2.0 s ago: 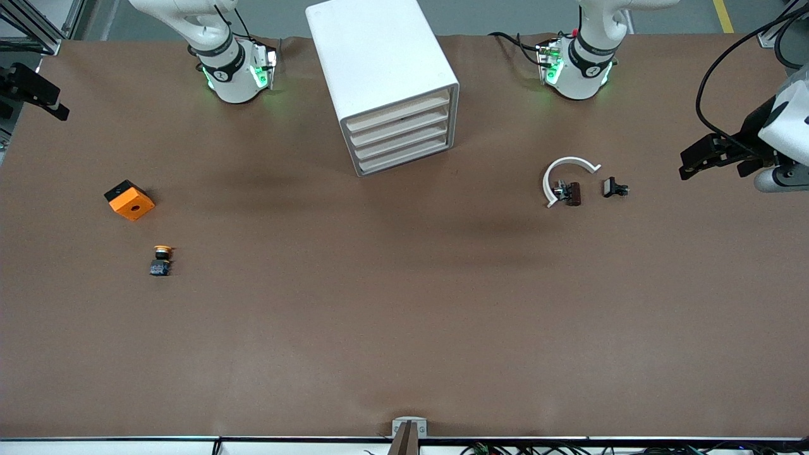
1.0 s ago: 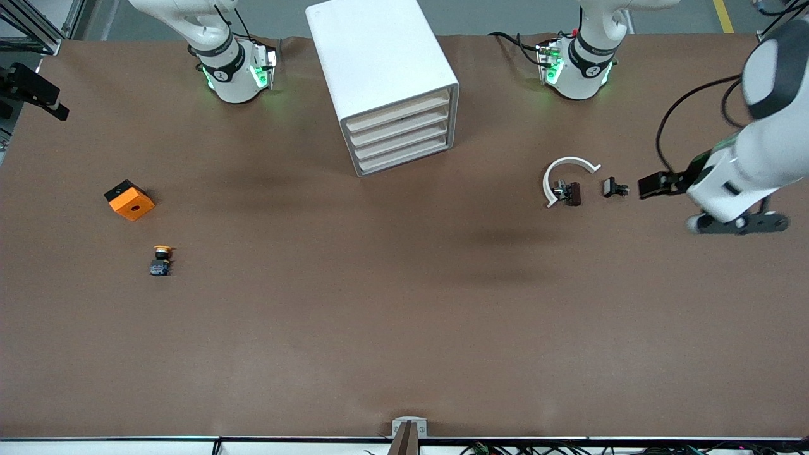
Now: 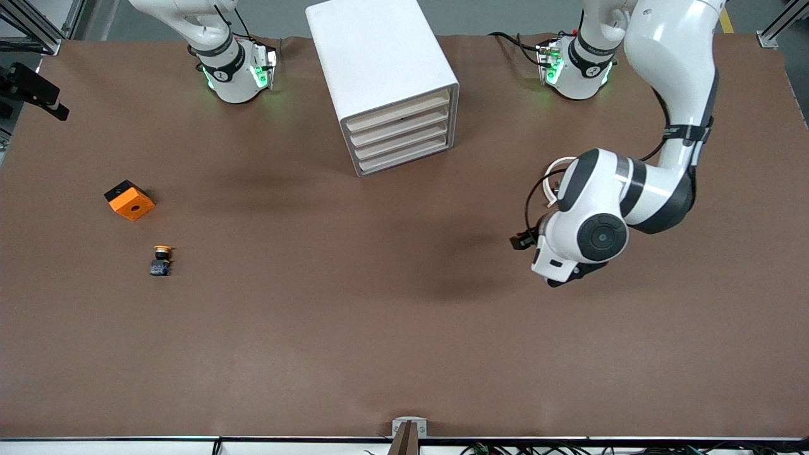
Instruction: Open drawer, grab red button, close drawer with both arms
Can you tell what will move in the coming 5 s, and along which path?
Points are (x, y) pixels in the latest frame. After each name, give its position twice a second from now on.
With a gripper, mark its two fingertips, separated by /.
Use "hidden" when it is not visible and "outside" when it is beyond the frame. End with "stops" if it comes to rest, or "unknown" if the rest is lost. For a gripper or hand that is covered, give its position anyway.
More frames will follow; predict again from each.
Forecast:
white drawer: (387, 75) (387, 75) (387, 75) (387, 75) (387, 75) (387, 75) (387, 75) (387, 75) (387, 76) (390, 87) (404, 127)
robot's left gripper: (522, 237)/(557, 222) (477, 237)/(498, 206) (454, 223)/(461, 189) (437, 189)/(439, 162) (432, 164)/(434, 143) (430, 144)/(432, 132) (429, 124)/(430, 112) (431, 115)/(433, 104) (433, 111)/(433, 108) (435, 116)/(435, 114) (452, 152)/(453, 150)
robot's right gripper: (13, 115)/(65, 116) (28, 131)/(78, 132) (55, 164)/(101, 165) (53, 172)/(100, 174) (52, 172)/(99, 174) (51, 172)/(97, 175) (55, 173)/(100, 175) (61, 171)/(104, 176) (56, 168)/(97, 178) (105, 164)/(142, 185) (181, 162)/(216, 188)

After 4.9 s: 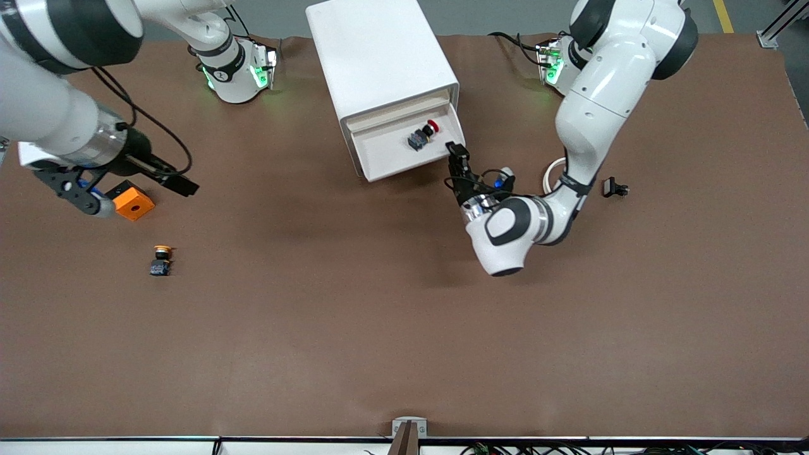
white drawer: (402, 123) (410, 143) (410, 150) stops
red push button: (422, 135) (432, 156) (430, 164) (431, 166) (431, 166) (431, 166) (431, 166) (431, 166) (424, 172) (416, 179) (375, 193)
robot's left gripper: (447, 143)/(447, 141) (457, 163)/(458, 161) (452, 177)/(452, 171) (451, 186)/(453, 167) (452, 193)/(456, 169) (459, 199)/(470, 171) (467, 213)/(488, 185) (469, 246)/(495, 222) (461, 260)/(490, 240) (451, 261)/(481, 243) (451, 260)/(483, 244)
robot's right gripper: (159, 164)/(195, 188) (282, 161)/(313, 187) (364, 159)/(390, 186) (398, 152)/(422, 177) (408, 157)/(432, 182) (412, 159)/(436, 183) (412, 159)/(435, 183) (416, 163)/(435, 181) (420, 167)/(431, 178) (417, 173)/(428, 184) (362, 197)/(377, 207)

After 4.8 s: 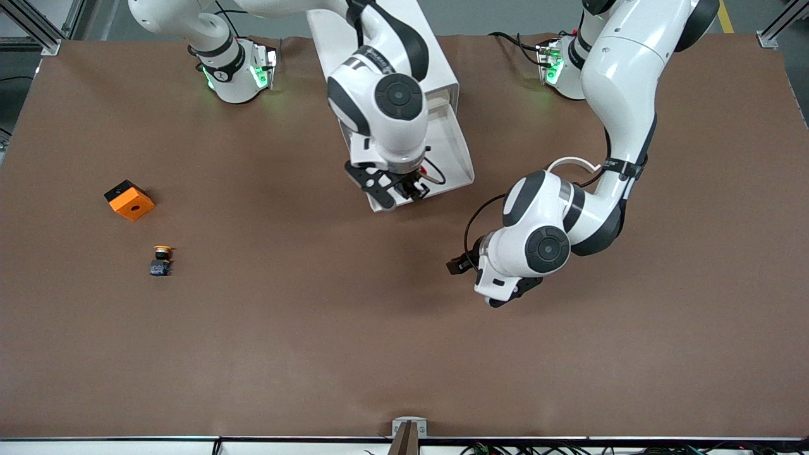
white drawer: (410, 153) (410, 153) (410, 153) (409, 152) (402, 128) (395, 104) (389, 82) (387, 75) stops
red push button: (412, 182) (338, 204) (264, 227) (191, 249) (192, 253) (193, 256) stops
robot's left gripper: (454, 262)/(485, 245) (442, 254)/(475, 239) (420, 231)/(454, 220) (409, 205)/(443, 197) (407, 187)/(440, 180) (400, 169)/(433, 161) (393, 148)/(426, 141) (391, 139)/(423, 132) (391, 139)/(423, 132) (396, 158)/(429, 149) (425, 201)/(460, 189)
robot's right gripper: (397, 182)/(409, 193) (310, 217)/(327, 226) (213, 250)/(231, 254) (184, 263)/(200, 264) (187, 265)/(201, 266) (193, 268)/(207, 269) (184, 269)/(198, 270) (187, 269)/(201, 270) (188, 268)/(201, 269) (177, 270)/(202, 272) (164, 269)/(197, 271)

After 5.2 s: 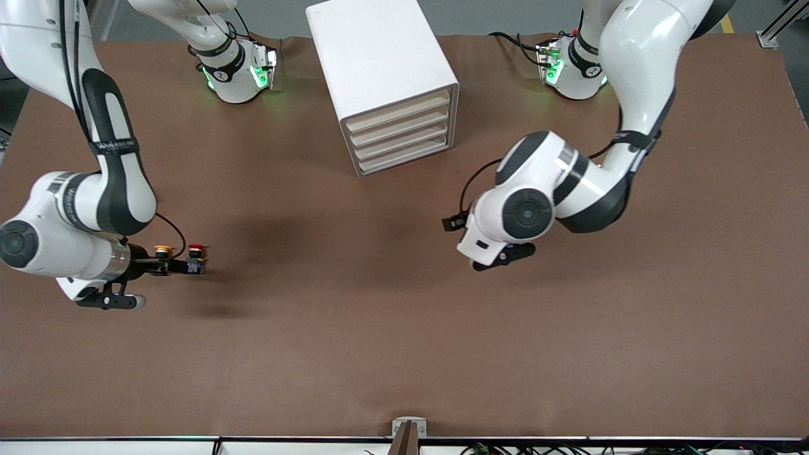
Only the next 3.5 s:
robot's left gripper: (455, 220)/(491, 209) (524, 236)/(565, 229) (590, 219)/(635, 220) (630, 192)/(676, 195) (662, 171)/(710, 177) (662, 173)/(711, 179) (677, 170)/(730, 175) (686, 166)/(741, 171)
robot's right gripper: (150, 268)/(184, 269) (105, 242)/(146, 242) (64, 213)/(110, 214) (59, 207)/(106, 208) (57, 208)/(104, 209) (48, 207)/(97, 209) (15, 194)/(69, 195) outside/(51, 175)

